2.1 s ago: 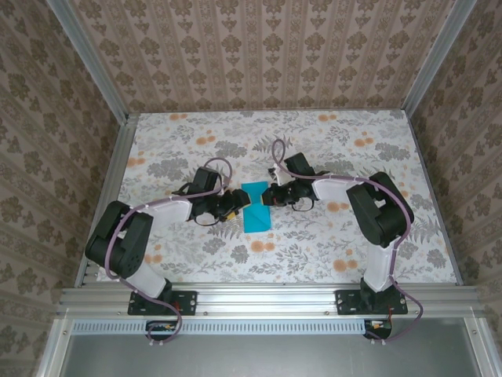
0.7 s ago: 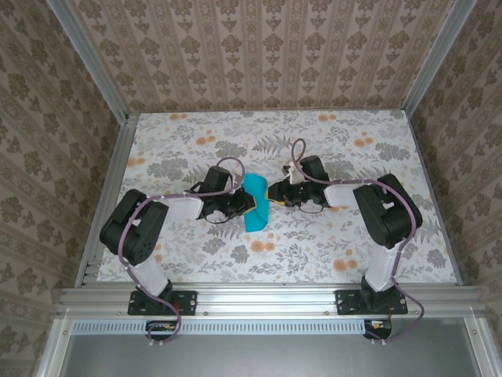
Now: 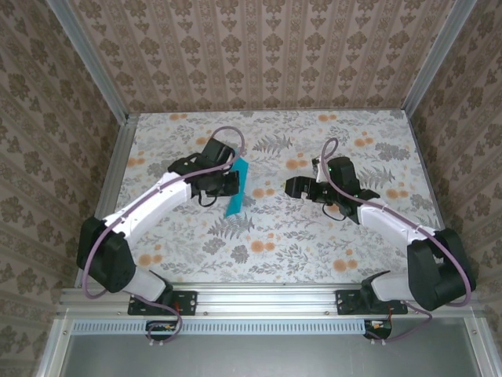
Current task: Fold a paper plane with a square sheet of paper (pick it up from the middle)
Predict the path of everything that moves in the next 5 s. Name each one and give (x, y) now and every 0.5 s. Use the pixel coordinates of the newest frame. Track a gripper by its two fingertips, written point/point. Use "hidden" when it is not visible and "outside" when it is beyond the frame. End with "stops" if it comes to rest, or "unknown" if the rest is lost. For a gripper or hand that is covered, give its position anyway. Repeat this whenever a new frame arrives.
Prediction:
blue paper sheet: (236, 185) (198, 177) (215, 177) (223, 183) (233, 185) (242, 185) (247, 186) (249, 187) (251, 188) (264, 203) (266, 205)
robot's left gripper: (233, 188)/(234, 188) (211, 179)/(213, 179) (227, 181)/(227, 182) (240, 189)/(241, 190) (243, 193)/(248, 196) (254, 181)/(268, 186) (232, 184)/(239, 183) (235, 189)/(240, 188) (238, 193)/(243, 192) (254, 205)/(259, 205) (253, 199)/(258, 198)
robot's right gripper: (285, 186)/(304, 189) (289, 188)/(309, 191) (308, 182)/(329, 189) (314, 180)/(335, 190) (317, 180)/(338, 191) (317, 181)/(338, 192) (308, 185)/(328, 195) (296, 182)/(316, 191) (291, 185)/(310, 193) (285, 196)/(304, 203) (277, 215)/(294, 221)

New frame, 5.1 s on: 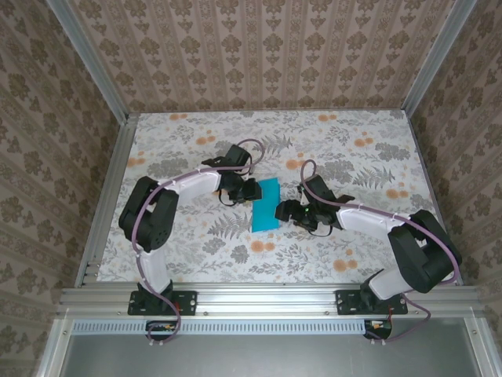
robot's right gripper: (277, 216)/(293, 223) (273, 218)/(285, 225) (274, 224)/(280, 227) (278, 228)/(278, 228) (279, 227)/(279, 227) (272, 217)/(272, 217) (268, 212)/(268, 212) (266, 209)/(266, 210) (264, 209)/(264, 209) stops

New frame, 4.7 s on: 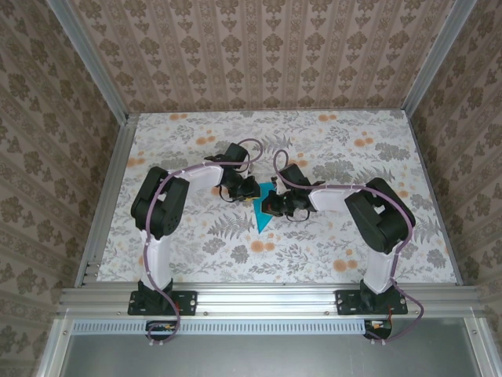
robot's left gripper: (254, 198)/(258, 197) (254, 198)/(258, 197) (254, 198)/(258, 197) (254, 198)/(258, 197) (254, 198)/(258, 197) (254, 198)/(258, 197) (244, 195)/(249, 193) (230, 199)/(236, 197) (247, 207)/(250, 205) (259, 213)/(260, 212) (259, 213)/(259, 213)

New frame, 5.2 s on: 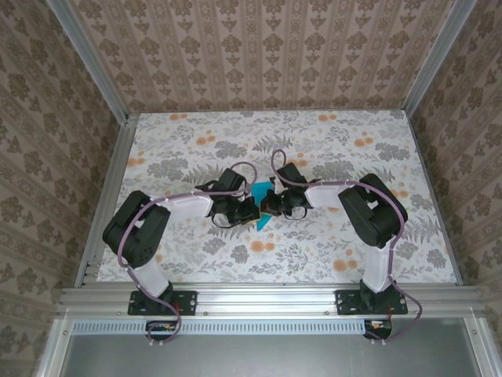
robot's left gripper: (258, 218)/(258, 218) (258, 220)/(259, 220) (259, 225)/(260, 224) (260, 228)/(261, 227) (259, 229)/(261, 229) (258, 229)/(260, 229) (259, 225)/(260, 224) stops
robot's right gripper: (261, 211)/(261, 211) (261, 211)/(261, 211) (261, 211)/(261, 211) (261, 211)/(261, 211) (261, 211)/(261, 211) (260, 210)/(261, 210) (260, 209)/(260, 210) (260, 209)/(260, 210) (260, 209)/(260, 210) (263, 200)/(265, 201) (267, 213)/(267, 213)

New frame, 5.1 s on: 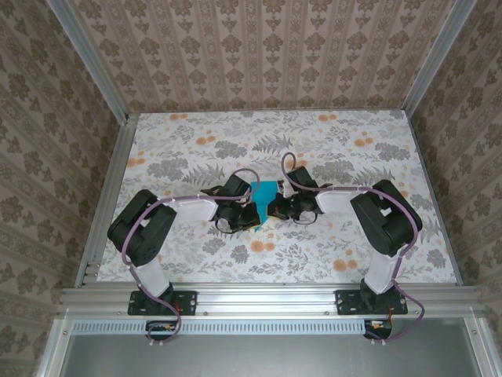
robot's left gripper: (257, 225)/(257, 225) (257, 225)/(257, 225) (258, 224)/(260, 223) (261, 223)/(262, 222) (261, 225)/(262, 224) (257, 229)/(258, 228) (252, 234)/(253, 234) (256, 221)/(258, 220) (255, 224)/(257, 224) stops
robot's right gripper: (267, 215)/(267, 215) (266, 217)/(266, 217) (266, 217)/(266, 217) (266, 217)/(266, 217) (266, 217)/(266, 217) (265, 217)/(265, 217) (265, 217)/(265, 217) (265, 216)/(265, 216) (265, 216)/(265, 216) (265, 212)/(265, 212) (271, 202)/(271, 202)

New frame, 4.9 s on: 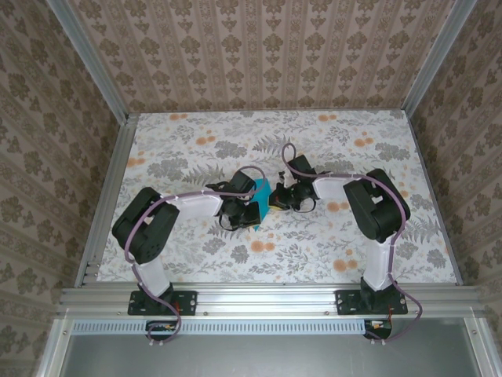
blue paper sheet: (260, 202) (260, 202) (260, 202) (260, 202) (260, 201) (260, 201) (259, 200) (258, 200) (258, 200) (264, 202) (276, 206)
robot's left gripper: (255, 224)/(256, 224) (255, 224)/(256, 224) (256, 224)/(257, 224) (256, 224)/(257, 224) (252, 212)/(255, 211) (253, 210)/(256, 210) (248, 206)/(250, 205) (234, 198)/(238, 197) (206, 203)/(224, 197) (202, 208)/(225, 200) (216, 213)/(241, 212)
robot's right gripper: (269, 205)/(269, 205) (275, 194)/(275, 194) (272, 200)/(272, 200) (266, 209)/(266, 209) (267, 209)/(267, 209) (267, 209)/(267, 209) (267, 209)/(267, 209) (267, 201)/(269, 202) (256, 183)/(260, 184) (260, 185)/(265, 185) (284, 201)/(294, 205)

